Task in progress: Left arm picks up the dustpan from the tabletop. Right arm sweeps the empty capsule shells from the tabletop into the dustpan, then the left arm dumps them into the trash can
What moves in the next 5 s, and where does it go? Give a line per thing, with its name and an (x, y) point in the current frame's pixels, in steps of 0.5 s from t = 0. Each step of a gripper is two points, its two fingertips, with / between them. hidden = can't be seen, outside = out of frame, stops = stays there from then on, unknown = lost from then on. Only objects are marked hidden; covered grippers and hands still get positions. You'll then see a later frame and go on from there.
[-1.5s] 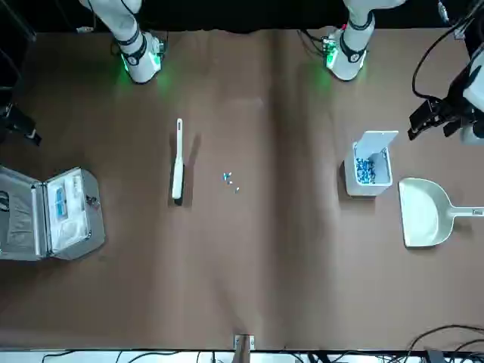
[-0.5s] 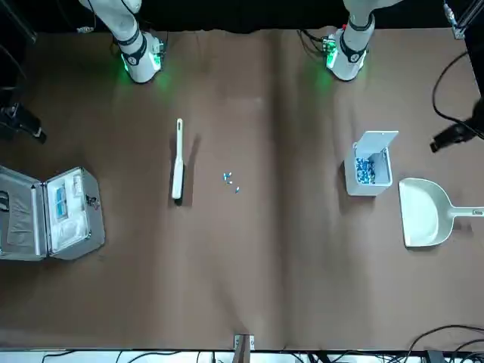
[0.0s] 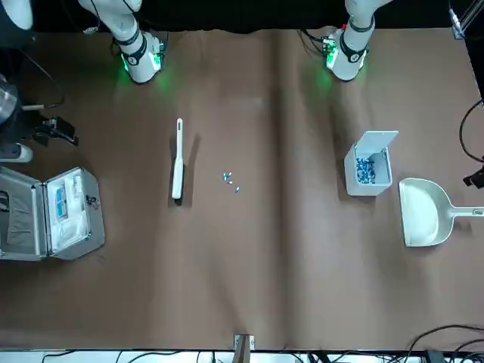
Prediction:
pale green dustpan: (431, 213) (431, 213) (431, 213) (431, 213) (431, 213) (431, 210) (432, 207) (438, 210) (448, 211) (435, 201) (393, 193)
left gripper: (76, 146)/(78, 139) (105, 146)/(107, 138) (133, 146)/(135, 136) (159, 146)/(162, 136) (176, 144)/(183, 137) (177, 142)/(188, 137) (176, 140)/(189, 136) (176, 141)/(190, 138) (175, 143)/(188, 141) stops
right gripper: (464, 179)/(469, 186) (464, 185)/(467, 200) (464, 190)/(466, 214) (464, 195)/(465, 225) (467, 198)/(468, 224) (468, 202)/(468, 221) (469, 206)/(468, 218) (469, 207)/(468, 217) outside outside (430, 194)/(427, 207)

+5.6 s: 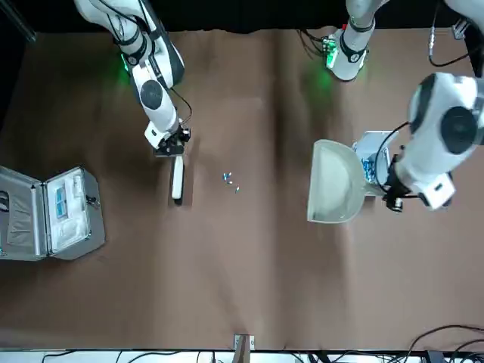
white hand brush: (178, 164) (179, 164) (179, 166) (181, 167) (190, 167) (207, 167) (221, 169) (230, 170) (240, 166) (251, 157) (256, 158)
pale green dustpan: (343, 182) (314, 187) (292, 184) (277, 180) (273, 178) (270, 179) stops
blue and white capsule shells: (230, 181) (230, 181) (230, 181) (230, 181) (230, 181) (230, 181) (231, 181) (234, 181) hidden (259, 167) (262, 169)
left gripper: (175, 145)/(185, 144) (176, 145)/(183, 144) (177, 147)/(184, 146) (179, 150)/(186, 148) (189, 150)/(197, 149) (206, 151)/(214, 150) (222, 154)/(228, 154) (230, 154)/(237, 154) (239, 150)/(246, 150) (250, 140)/(257, 140) (255, 140)/(261, 140)
right gripper: (386, 188)/(386, 200) (349, 184)/(349, 194) (323, 179)/(323, 189) (305, 175)/(306, 185) (300, 174)/(300, 183) (296, 175)/(297, 184) stops

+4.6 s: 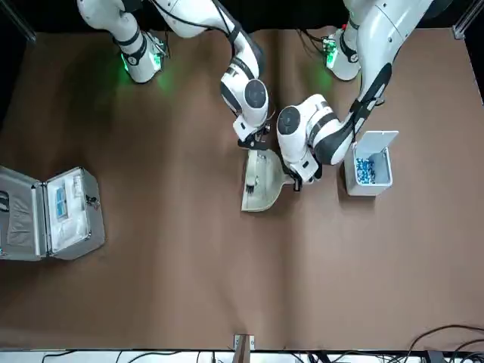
white hand brush: (253, 155) (256, 159) (258, 162) (251, 168) (224, 179) (178, 189) (152, 189) (151, 182) (157, 175) (162, 169) (164, 158)
pale green dustpan: (267, 179) (268, 181) (270, 185) (272, 193) (270, 202) (274, 208) (287, 213) (309, 213) (339, 208) (365, 202) (381, 198)
blue and white capsule shells: (259, 167) (263, 169) (266, 173) (265, 181) (262, 187) (267, 191) (284, 193) (306, 195) (336, 193) (363, 191) (380, 190)
left gripper: (253, 138)/(259, 138) (255, 141)/(262, 141) (257, 143)/(263, 143) (250, 148)/(257, 148) (226, 159)/(233, 160) (179, 166)/(188, 167) (152, 165)/(161, 166) (149, 159)/(158, 159) (155, 154)/(164, 154) (160, 147)/(169, 147) (162, 136)/(170, 136)
right gripper: (293, 176)/(294, 185) (294, 177)/(295, 186) (297, 180)/(297, 189) (301, 187)/(302, 197) (304, 196)/(305, 205) (313, 202)/(314, 213) (329, 206)/(329, 218) (351, 208)/(350, 221) (379, 206)/(377, 220) (405, 204)/(402, 218) (423, 202)/(420, 216)

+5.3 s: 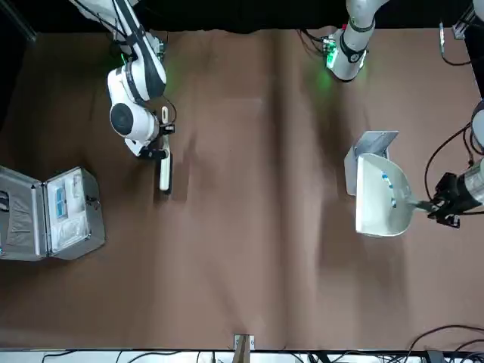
pale green dustpan: (390, 197) (399, 197) (402, 197) (405, 193) (407, 183) (409, 172) (410, 162) (409, 162) (409, 163) (412, 170) (428, 183)
blue and white capsule shells: (389, 189) (398, 190) (403, 191) (406, 187) hidden hidden hidden hidden (368, 173) stops
left gripper: (163, 131)/(171, 131) (165, 130)/(173, 130) (166, 133)/(175, 133) (168, 132)/(177, 132) (159, 142)/(165, 139) (147, 154)/(150, 148) (131, 163)/(132, 154) (85, 151)/(87, 143) (51, 141)/(54, 133) (53, 134)/(56, 126) (54, 125)/(57, 118)
right gripper: (433, 201)/(430, 215) (444, 198)/(441, 212) (451, 197)/(448, 210) (458, 194)/(455, 210) (459, 178)/(457, 194) (457, 159)/(457, 175) (456, 142)/(457, 158) (455, 140)/(457, 156) (455, 142)/(456, 158) (461, 154)/(462, 170) (481, 172)/(482, 188)

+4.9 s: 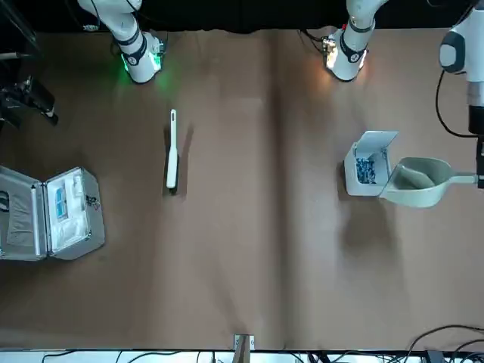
pale green dustpan: (424, 181) (438, 188) (451, 198) (447, 200) (440, 198) (434, 195) (433, 194) (433, 198) stops
left gripper: (55, 126)/(58, 118) (50, 125)/(53, 118) (45, 125)/(48, 119) stops
right gripper: (481, 172)/(482, 188) outside outside outside outside (475, 195)/(473, 206) (470, 195)/(468, 207) (470, 197)/(468, 210) (471, 196)/(469, 211) (478, 194)/(480, 215) outside

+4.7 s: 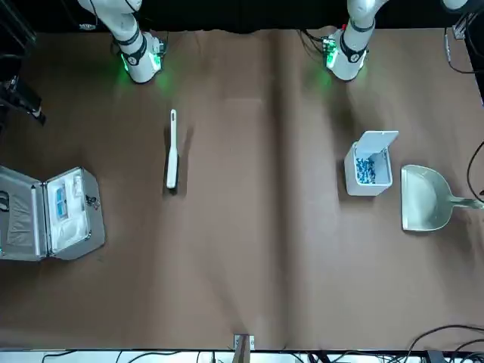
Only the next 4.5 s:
right gripper: (480, 193)/(482, 216) outside outside (440, 208)/(454, 217) (422, 170)/(427, 180) (419, 158)/(423, 166) (422, 147)/(426, 156) stops

